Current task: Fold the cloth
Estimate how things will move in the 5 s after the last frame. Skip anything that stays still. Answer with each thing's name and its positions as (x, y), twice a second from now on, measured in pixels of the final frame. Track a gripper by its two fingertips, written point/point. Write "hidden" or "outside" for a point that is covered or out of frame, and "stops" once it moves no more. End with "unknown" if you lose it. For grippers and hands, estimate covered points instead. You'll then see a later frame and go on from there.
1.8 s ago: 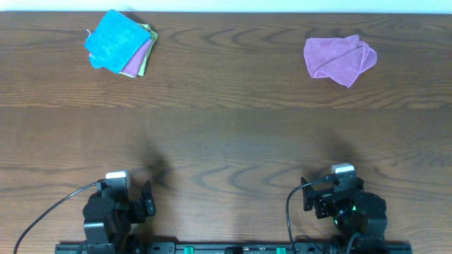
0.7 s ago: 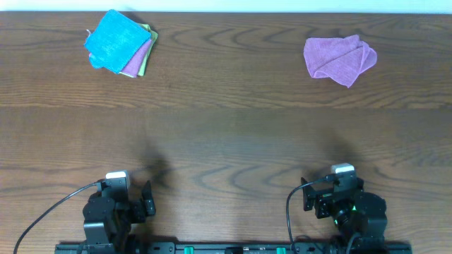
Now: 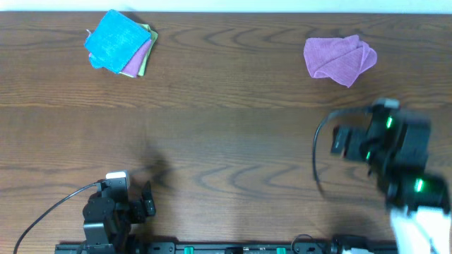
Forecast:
purple cloth: (339, 59) (339, 59) (339, 59) (339, 59) (342, 66) (345, 74) (332, 86) (264, 105) (221, 114) (220, 127) (226, 128)
robot's left gripper: (114, 185)/(149, 184) (114, 186)/(149, 184) (114, 186)/(149, 184) (114, 186)/(149, 184) (114, 186)/(149, 184) (114, 186)/(149, 184) (114, 186)/(149, 184) (114, 186)/(149, 184) (111, 186)/(146, 183) (111, 186)/(146, 183) (124, 177)/(158, 178)
robot's right gripper: (335, 129)/(375, 135) (362, 68)/(400, 77) (356, 57)/(389, 65) (357, 55)/(384, 63) (350, 59)/(369, 67) (357, 62)/(357, 62) (342, 63)/(342, 63) (269, 86)/(269, 86) (207, 86)/(207, 86) (247, 109)/(260, 102) (277, 114)/(304, 111)

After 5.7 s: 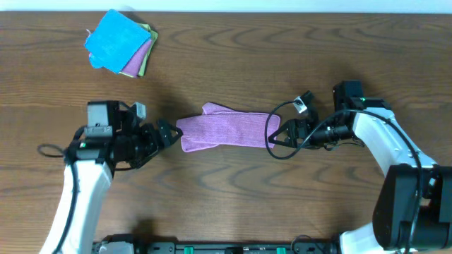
purple cloth: (226, 128) (226, 128) (226, 128) (226, 128) (227, 128) (227, 128) (227, 128) (227, 128) (226, 124) (229, 105) (233, 60)
robot's left gripper: (160, 147)/(182, 132) (171, 137)/(188, 119) (174, 129)/(190, 113) (186, 128)/(202, 113) (194, 121)/(194, 121) (196, 120)/(196, 120) (197, 121)/(197, 120) (198, 121)/(198, 120) (201, 115)/(201, 115) (201, 83)/(201, 82) (190, 35)/(190, 35)
robot's right gripper: (270, 139)/(285, 142) (270, 140)/(284, 142) (270, 140)/(284, 143) (270, 140)/(284, 142) (271, 140)/(286, 143) (272, 145)/(289, 145) (265, 137)/(282, 135) (262, 135)/(277, 134) (265, 135)/(265, 135) (274, 103)/(274, 103) (282, 52)/(282, 52)

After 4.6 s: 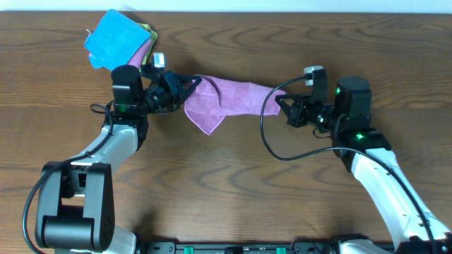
purple cloth: (230, 101) (234, 50) (238, 42) (240, 75) (238, 104) (238, 121) (237, 110) (236, 100) (235, 93) stops
robot's left gripper: (200, 79)/(200, 79) (190, 25)/(190, 24) (191, 18)/(191, 18) (200, 73)/(200, 73) (201, 124)/(201, 124) (203, 155)/(204, 154) (195, 125)/(196, 125) (191, 102)/(191, 101) (194, 91)/(194, 91) (191, 90)/(191, 90) (180, 91)/(195, 82)
robot's right gripper: (277, 98)/(277, 98) (281, 43)/(281, 43) (288, 29)/(288, 29) (284, 80)/(284, 80) (283, 120)/(283, 120) (283, 144)/(283, 144) (282, 120)/(282, 120) (280, 88)/(280, 88) (280, 81)/(280, 81) (274, 73)/(274, 73) (268, 77)/(281, 77)

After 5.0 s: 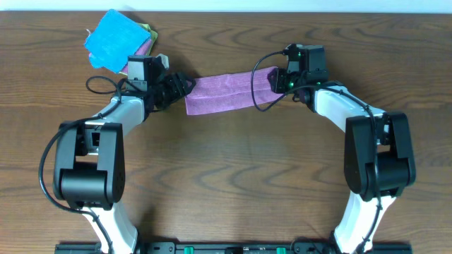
purple cloth: (234, 92) (234, 92) (234, 92) (233, 92) (232, 92) (230, 91) (228, 90) (221, 93) (211, 98) (209, 100) (207, 101)
robot's left gripper: (180, 91)/(195, 82) (188, 84)/(190, 83) (205, 90)/(205, 90) (199, 96)/(200, 96) (199, 97)/(200, 97) (199, 98)/(200, 98) (201, 99)/(201, 99) (201, 101)/(201, 100) (182, 85)/(182, 85) (159, 77)/(159, 76) (150, 77)/(153, 75)
robot's right gripper: (268, 76)/(280, 76) (272, 70)/(294, 75) (283, 82)/(301, 95) (270, 87)/(286, 100) (263, 83)/(277, 95) (264, 84)/(264, 84) (262, 71)/(262, 71) (225, 82)/(225, 82) (212, 89)/(212, 89) (200, 96)/(205, 93) (176, 122)/(194, 111)

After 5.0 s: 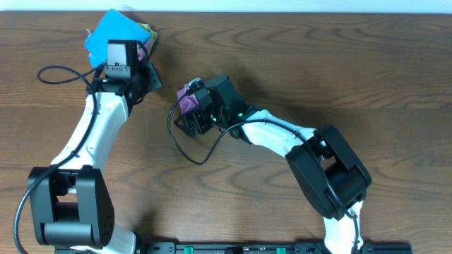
purple cloth: (207, 101) (207, 101) (207, 101) (207, 101) (208, 101) (214, 97) (207, 77) (183, 42) (161, 36) (139, 30) (126, 27)
robot's left gripper: (148, 77)/(153, 75) (141, 77)/(169, 66) (153, 97)/(178, 81) (166, 118)/(183, 96) (182, 123)/(196, 102) (197, 110)/(209, 92) (207, 101)/(207, 100) (164, 23)/(164, 23) outside (117, 18)/(117, 18) (114, 40)/(115, 39)
robot's right gripper: (174, 123)/(194, 110) (196, 100)/(220, 88) (278, 114)/(306, 105) (299, 158)/(328, 156) stops

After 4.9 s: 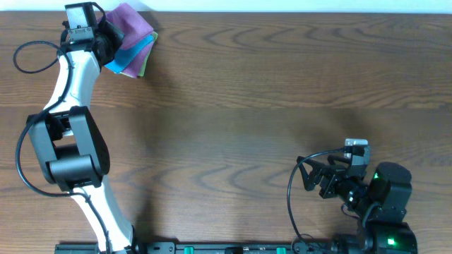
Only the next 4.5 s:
robot's left gripper: (115, 37)/(116, 37) (108, 52)/(117, 42) (88, 54)/(110, 34) (75, 54)/(101, 32) (75, 81)/(103, 58) (61, 124)/(93, 100) (99, 159)/(133, 146) (105, 181)/(140, 173) (104, 187)/(141, 184) (104, 186)/(141, 183)

